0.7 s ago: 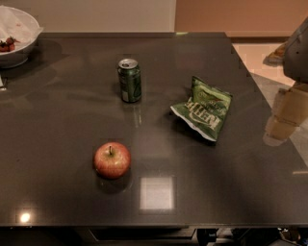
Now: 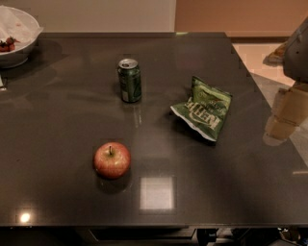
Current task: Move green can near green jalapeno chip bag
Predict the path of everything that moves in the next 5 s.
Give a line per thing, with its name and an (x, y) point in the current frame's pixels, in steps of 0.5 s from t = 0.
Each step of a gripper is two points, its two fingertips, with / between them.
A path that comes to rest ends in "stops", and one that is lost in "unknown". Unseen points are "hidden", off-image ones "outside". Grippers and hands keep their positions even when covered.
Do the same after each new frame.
green soda can: (130, 81) (130, 81) (130, 81) (130, 81) (130, 81) (130, 81) (130, 81) (130, 81) (130, 81) (133, 81) (143, 80)
robot gripper: (271, 141)/(268, 61) (235, 118)/(237, 52) (205, 99)/(211, 43) (174, 94)/(184, 44) (151, 91)/(164, 46) (135, 89)/(151, 47) (128, 87)/(144, 48) (124, 86)/(138, 53) (124, 83)/(131, 63) (126, 82)/(133, 64) (137, 80)/(144, 62)

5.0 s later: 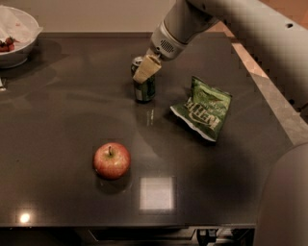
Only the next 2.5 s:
green soda can: (143, 80) (156, 82) (164, 84) (169, 85) stops
robot gripper: (137, 80)/(144, 62) (150, 82)/(156, 63) (158, 84)/(164, 66) (164, 86)/(170, 68) (165, 91)/(174, 63) (164, 96)/(177, 58)

